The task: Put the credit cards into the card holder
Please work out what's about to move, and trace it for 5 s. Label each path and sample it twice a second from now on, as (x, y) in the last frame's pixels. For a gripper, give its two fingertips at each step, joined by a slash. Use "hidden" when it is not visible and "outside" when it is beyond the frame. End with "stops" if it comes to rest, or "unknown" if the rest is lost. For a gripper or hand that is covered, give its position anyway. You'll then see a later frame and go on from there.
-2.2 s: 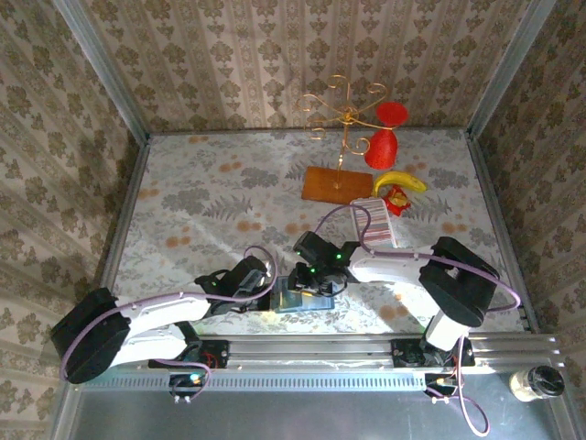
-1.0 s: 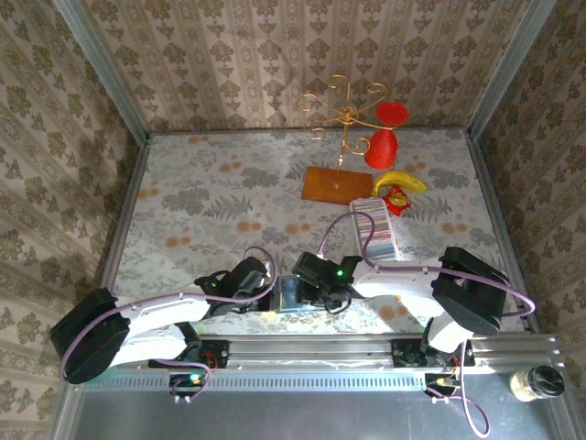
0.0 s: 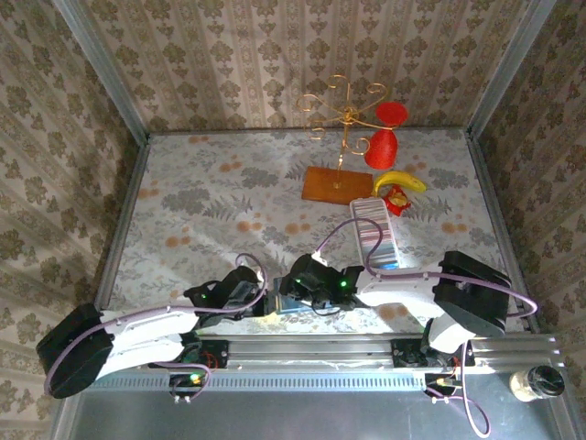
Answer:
robot's right gripper: (285, 289)/(299, 295) (295, 284)/(312, 289) (313, 295)/(329, 299) (315, 295)/(332, 299) (311, 296)/(327, 300) (308, 297)/(325, 300) (305, 295)/(322, 298) (302, 293)/(321, 296) (297, 295)/(317, 298) (314, 294)/(332, 297) (308, 298)/(325, 299)

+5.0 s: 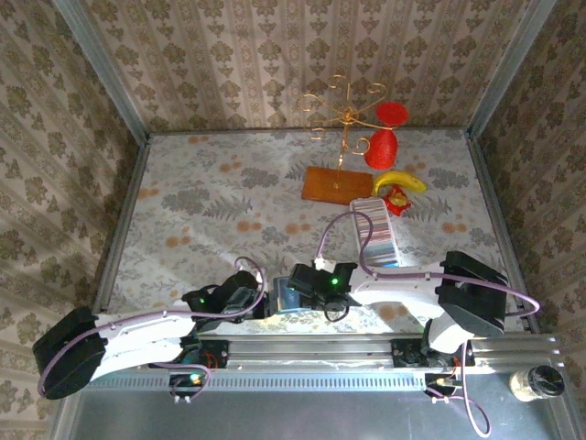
robot's left gripper: (273, 303)/(278, 302) (274, 304)/(278, 303) (274, 303)/(278, 303) (275, 303)/(278, 303) (267, 299)/(271, 299) (236, 295)/(243, 293) (219, 286)/(231, 283) (250, 281)/(267, 278) (264, 279)/(280, 276) (267, 280)/(282, 277) (270, 280)/(282, 278)
robot's right gripper: (308, 298)/(325, 300) (299, 299)/(317, 301) (290, 296)/(307, 300) (279, 291)/(295, 296) (275, 291)/(290, 296) (259, 285)/(273, 290) (258, 251)/(273, 255) (344, 260)/(354, 234) (376, 269)/(375, 243) (378, 273)/(374, 247) (379, 266)/(376, 249)

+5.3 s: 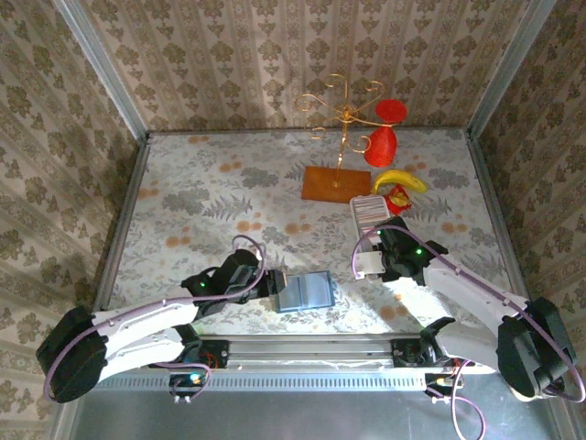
blue credit card: hidden hidden hidden (326, 262) (311, 279) (307, 283) (309, 284) (307, 284) (305, 288) stops
robot's left gripper: (273, 280)/(284, 278) (276, 284)/(285, 283) (277, 282)/(286, 281) (275, 283)/(283, 282) (275, 291)/(283, 290) stops
robot's right gripper: (380, 264)/(378, 253) (381, 260)/(380, 255) (379, 264)/(379, 264) (330, 258)/(330, 258) (308, 283)/(308, 283) (312, 277)/(312, 277) (314, 280)/(314, 280) (311, 279)/(311, 279) (309, 283)/(309, 283) stops

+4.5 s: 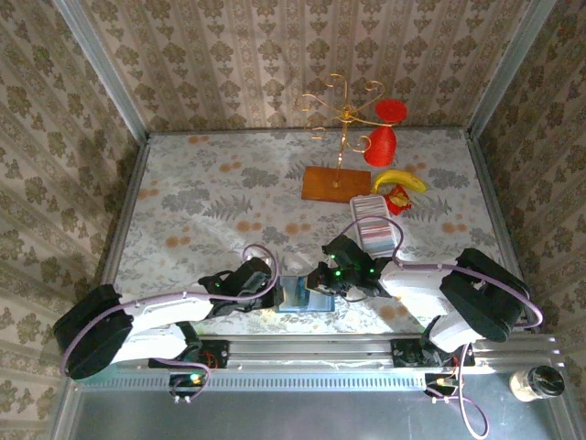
robot's right gripper: (307, 287)/(307, 287) (309, 287)/(309, 287) (311, 289)/(311, 289) (310, 290)/(315, 292) (310, 292)/(316, 293) (302, 289)/(308, 291) (298, 288)/(308, 290) (310, 289)/(310, 289) (305, 293)/(305, 293) (304, 290)/(312, 291) (314, 297)/(327, 299)

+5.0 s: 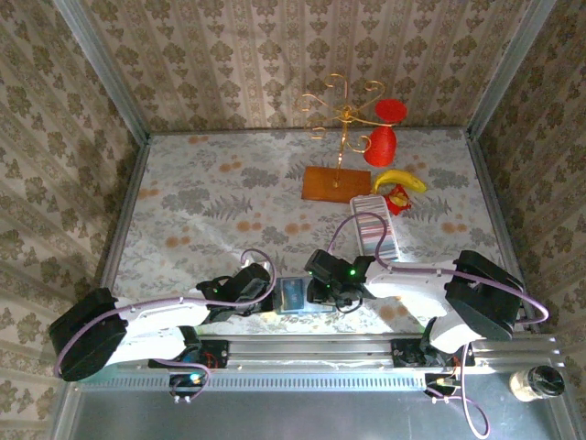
robot's left gripper: (276, 297)/(281, 296) (276, 297)/(281, 296) (276, 297)/(281, 297) (276, 297)/(281, 297) (261, 294)/(269, 293) (245, 295)/(255, 293) (259, 294)/(273, 294) (267, 294)/(282, 294) (265, 294)/(280, 294) stops
robot's right gripper: (314, 297)/(327, 299) (306, 295)/(320, 297) (301, 289)/(315, 293) (302, 290)/(310, 293) (282, 291)/(299, 296) (271, 286)/(291, 292) (336, 247)/(356, 220) (387, 255)/(389, 224) (384, 264)/(378, 231) (381, 268)/(372, 236) (381, 265)/(373, 241)

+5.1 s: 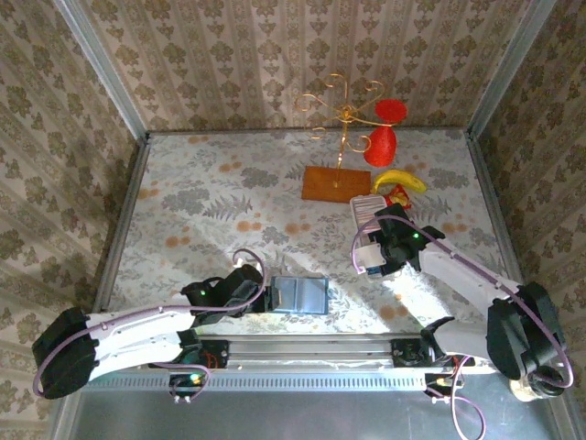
blue credit card: (382, 268) (382, 268) (382, 268) (382, 269) (382, 269) hidden hidden (390, 286) (394, 304) stops
robot's right gripper: (381, 263)/(374, 242) (381, 263)/(378, 253) (382, 262)/(379, 253) (381, 259)/(379, 251) (381, 257)/(379, 250) (382, 257)/(380, 251) (382, 255)/(381, 250) (385, 256)/(385, 256) (379, 252)/(379, 252) (342, 270)/(342, 270) (307, 291)/(307, 291)

